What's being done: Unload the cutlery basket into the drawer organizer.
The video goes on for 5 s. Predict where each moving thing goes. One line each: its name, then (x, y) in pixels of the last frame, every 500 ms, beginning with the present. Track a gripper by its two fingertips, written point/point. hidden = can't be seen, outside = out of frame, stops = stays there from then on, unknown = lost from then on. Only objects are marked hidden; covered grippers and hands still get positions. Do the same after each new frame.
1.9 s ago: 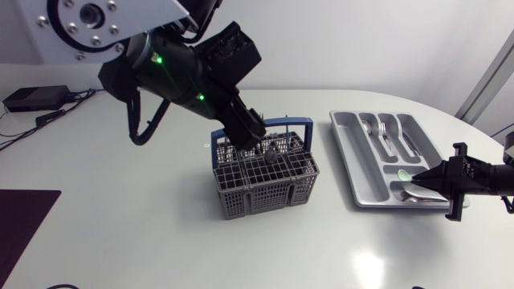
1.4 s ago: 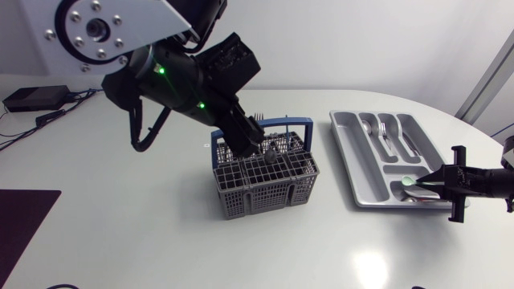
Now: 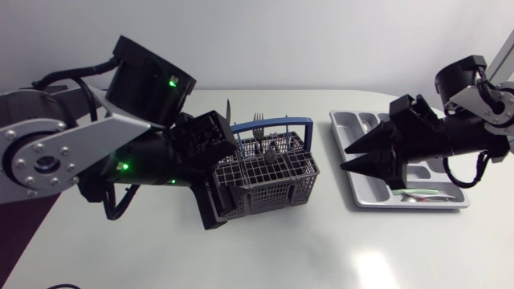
metal teaspoon: (270, 170) (270, 170) (270, 170) (270, 170) (270, 170) (273, 158) (291, 152) (309, 147) (364, 158) (420, 189) (424, 198)
robot's left gripper: (232, 160)/(246, 201) (231, 166)/(246, 206) (227, 165)/(243, 205) (226, 164)/(241, 205) (226, 168)/(241, 209) (223, 169)/(238, 210) (225, 172)/(240, 212) (224, 174)/(238, 214) (216, 174)/(231, 214) (214, 175)/(229, 216) (207, 173)/(222, 213)
robot's right gripper: (339, 169)/(343, 153) (287, 158)/(296, 147) (268, 156)/(277, 149) (267, 159)/(273, 155) (264, 160)/(265, 159) (270, 148)/(270, 148) (270, 150)/(270, 150) (298, 145)/(298, 145) (396, 152)/(396, 152) (427, 181)/(427, 181) (428, 188)/(429, 188)

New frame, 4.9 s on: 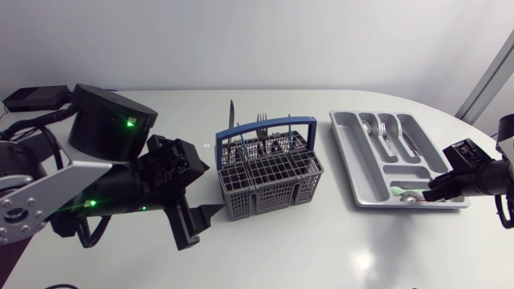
metal table knife: (230, 142) (230, 142) (230, 142) (230, 142) (230, 142) (231, 142) (231, 143) (231, 146) (235, 162) (257, 183) (261, 186)
blue chopstick: (289, 145) (289, 145) (289, 145) (289, 145) (289, 145) (289, 145) (289, 144) (286, 144) (267, 146) (235, 158) (231, 161)
blue chopstick: (246, 154) (246, 154) (246, 154) (246, 154) (246, 154) (246, 154) (247, 155) (246, 157) (246, 168) (250, 183) (253, 187)
metal fork: (263, 147) (263, 147) (263, 147) (263, 147) (263, 147) (264, 147) (264, 147) (263, 147) (258, 153) (255, 164) (255, 168)
robot's left gripper: (208, 174)/(223, 215) (193, 162)/(210, 200) (173, 125)/(196, 151) (187, 125)/(202, 138) (209, 142)/(212, 145) (218, 152)/(220, 155) (216, 155)/(218, 157) (220, 142)/(222, 144) (226, 172)/(227, 175) (243, 209)/(244, 213) (191, 143)/(193, 146)
robot's right gripper: (428, 189)/(428, 189) (421, 187)/(435, 182) (364, 179)/(382, 163) (322, 197)/(328, 190) (304, 203)/(304, 203) (298, 189)/(298, 189) (299, 189)/(299, 189) (305, 184)/(305, 184) (305, 172)/(305, 172) (286, 151)/(286, 151) (321, 152)/(321, 152)

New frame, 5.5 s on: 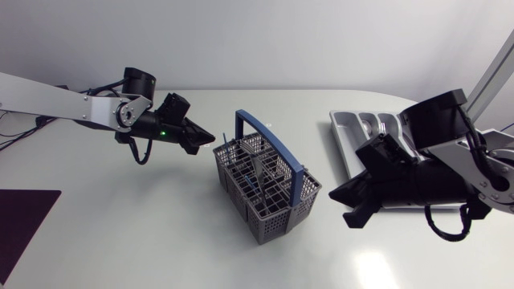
grey cutlery basket with blue handle: (266, 181) (264, 180) (260, 177) (259, 173) stops
metal table knife: (261, 186) (264, 186) (274, 180) (287, 168) (292, 163) (292, 163) (292, 163) (292, 163) (292, 163) (292, 162) (300, 151)
blue chopstick: (231, 161) (229, 163) (226, 169) (226, 176) stops
blue chopstick: (253, 187) (255, 188) (263, 185) (274, 175) (279, 171) stops
robot's left gripper: (214, 142)/(216, 144) (222, 149)/(224, 151) (211, 169)/(212, 171) (210, 187)/(212, 190) (204, 174)/(205, 177) (202, 163)/(203, 167) (206, 170)/(208, 175) stops
robot's right gripper: (329, 197)/(329, 197) (312, 200)/(312, 200) (311, 175)/(311, 175) (297, 138)/(297, 138) (320, 141)/(320, 140) (321, 168)/(330, 158) (300, 172)/(310, 160) (292, 171)/(302, 160) (293, 165)/(297, 160) (293, 164)/(293, 163) (298, 151)/(299, 150)

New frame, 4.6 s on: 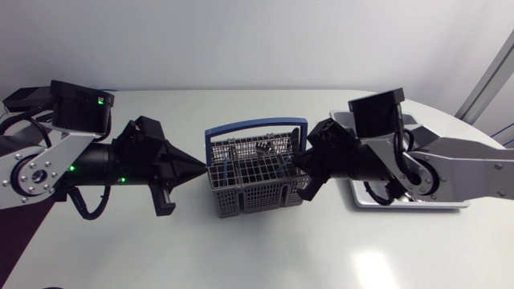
metal table knife: (292, 162) (302, 148) (347, 131) (391, 114) (428, 118) (448, 122) (442, 127) (424, 133) (418, 142) (418, 146) (418, 146)
robot's left gripper: (206, 173)/(208, 178) (206, 173)/(207, 177) (206, 173)/(208, 177) (209, 174)/(211, 179) (210, 172)/(212, 177) (209, 171)/(211, 176) (207, 174)/(209, 179) (207, 175)/(209, 179) (207, 175)/(209, 180) (204, 170)/(206, 175) (213, 165)/(215, 171)
robot's right gripper: (293, 162)/(294, 162) (300, 146)/(301, 145) (311, 129)/(312, 128) (378, 115)/(379, 115) (424, 122)/(425, 122) (445, 126)/(446, 125) (442, 133)/(443, 133) (422, 136)/(423, 136) (414, 141)/(415, 141) (420, 124)/(436, 122) (381, 125)/(400, 117)

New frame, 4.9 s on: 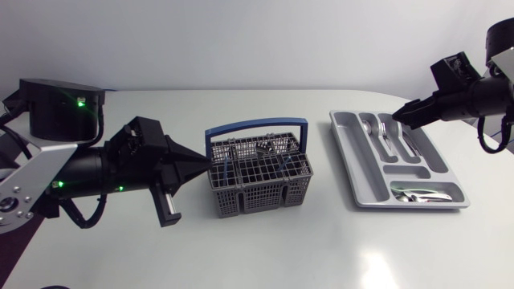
blue chopstick: (226, 179) (226, 179) (226, 179) (226, 180) (226, 178) (221, 165) (217, 140) (222, 137) (235, 138) (249, 139) (252, 140)
robot's left gripper: (211, 169)/(213, 174) (220, 167)/(224, 178) (226, 174)/(230, 185) (228, 175)/(230, 179) (227, 177)/(227, 177) (224, 156)/(224, 157) (218, 133)/(218, 134) (221, 127)/(221, 128) (234, 136)/(234, 136) (247, 129)/(248, 129) (250, 122)/(251, 123)
robot's right gripper: (391, 119)/(410, 113) (357, 136)/(376, 124) (344, 151)/(362, 137) (340, 158)/(357, 144) (340, 158)/(357, 143) (340, 157)/(358, 141) (346, 153)/(365, 135) (312, 175)/(327, 149) (276, 181)/(287, 162) (265, 173)/(276, 161) (257, 171)/(266, 161)

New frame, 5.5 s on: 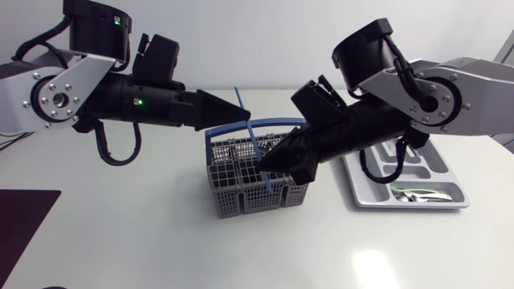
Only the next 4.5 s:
blue chopstick: (254, 140) (264, 137) (371, 126) (369, 157) (357, 162) (354, 168) hidden hidden hidden hidden
robot's left gripper: (250, 123)/(250, 123) (231, 93)/(242, 93) (246, 105)/(274, 135) (260, 147)/(279, 183) (267, 137)/(286, 173) (273, 143)/(288, 175) (275, 147)/(286, 172) (263, 144)/(275, 171) (257, 140)/(267, 162) (263, 148)/(265, 157)
robot's right gripper: (255, 169)/(257, 167) (268, 167)/(268, 166) (365, 151)/(365, 150) (367, 173)/(368, 173) (353, 176)/(360, 176) (349, 177)/(366, 176) (348, 179)/(366, 177) (347, 181)/(364, 178) (340, 179)/(357, 175) (328, 182)/(345, 173)

